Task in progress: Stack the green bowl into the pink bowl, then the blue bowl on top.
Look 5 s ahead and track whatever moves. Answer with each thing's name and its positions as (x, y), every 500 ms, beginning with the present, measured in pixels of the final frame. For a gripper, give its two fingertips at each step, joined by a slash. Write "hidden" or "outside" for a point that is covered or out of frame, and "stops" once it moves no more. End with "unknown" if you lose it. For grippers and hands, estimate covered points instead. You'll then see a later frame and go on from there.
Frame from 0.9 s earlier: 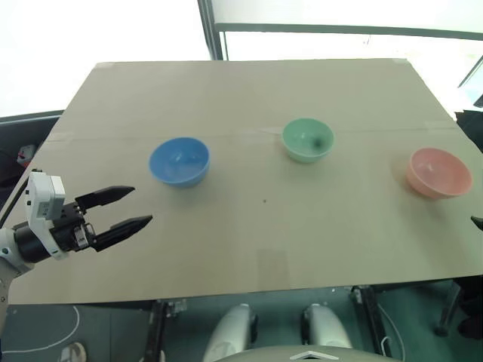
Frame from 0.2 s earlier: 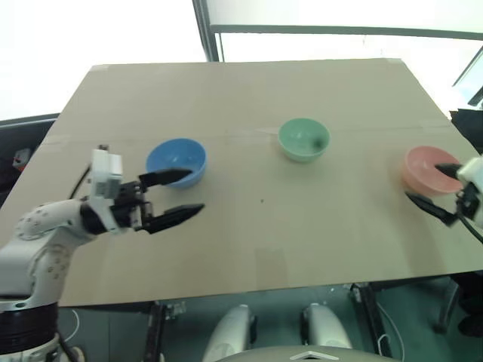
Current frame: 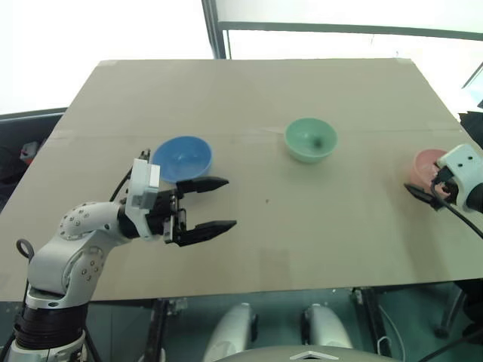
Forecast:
pink bowl: (442, 174) (428, 172) (331, 183) (312, 183) (314, 184) (305, 182) (305, 182) (311, 184) (316, 183) stops
green bowl: (307, 140) (307, 140) (307, 140) (307, 140) (305, 139) (295, 137) (306, 127) (310, 136) (318, 166) (319, 179) (319, 178)
blue bowl: (179, 161) (179, 161) (179, 161) (179, 161) (177, 162) (166, 165) (166, 165) (172, 162) (179, 159) (181, 158) (184, 155)
left gripper: (229, 182)/(237, 222) (231, 179)/(239, 221) (224, 182)/(235, 219) (225, 185)/(237, 220) (224, 183)/(238, 217) (222, 186)/(238, 221) (220, 188)/(239, 221) (214, 176)/(235, 204) (192, 169)/(215, 186) (185, 166)/(200, 177) (194, 167)/(204, 176)
right gripper: (403, 184)/(433, 164) (401, 189)/(412, 182) (316, 209)/(329, 199) (310, 202)/(316, 181) (326, 139)/(332, 120) (320, 149)/(318, 136) (315, 154)/(313, 149) (326, 166)/(328, 158) (315, 165)/(321, 135) (293, 163)/(304, 125) (284, 164)/(297, 127)

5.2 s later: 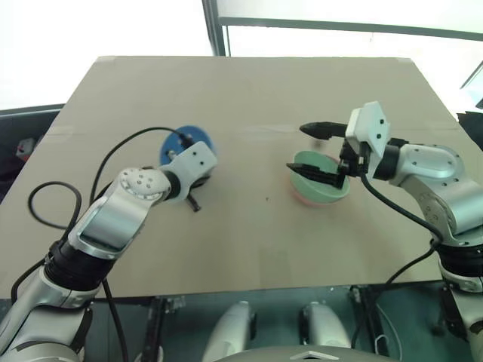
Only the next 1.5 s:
pink bowl: (318, 183) (320, 181) (313, 177) (310, 173)
green bowl: (319, 177) (321, 176) (315, 172) (314, 167)
blue bowl: (187, 153) (295, 124) (326, 143) (315, 160)
left gripper: (199, 167)/(211, 176) (289, 150)/(295, 159) (304, 144)/(308, 164) (285, 133)/(288, 161)
right gripper: (286, 164)/(299, 128) (360, 176)/(387, 149) (378, 197)/(408, 173) (369, 196)/(396, 173)

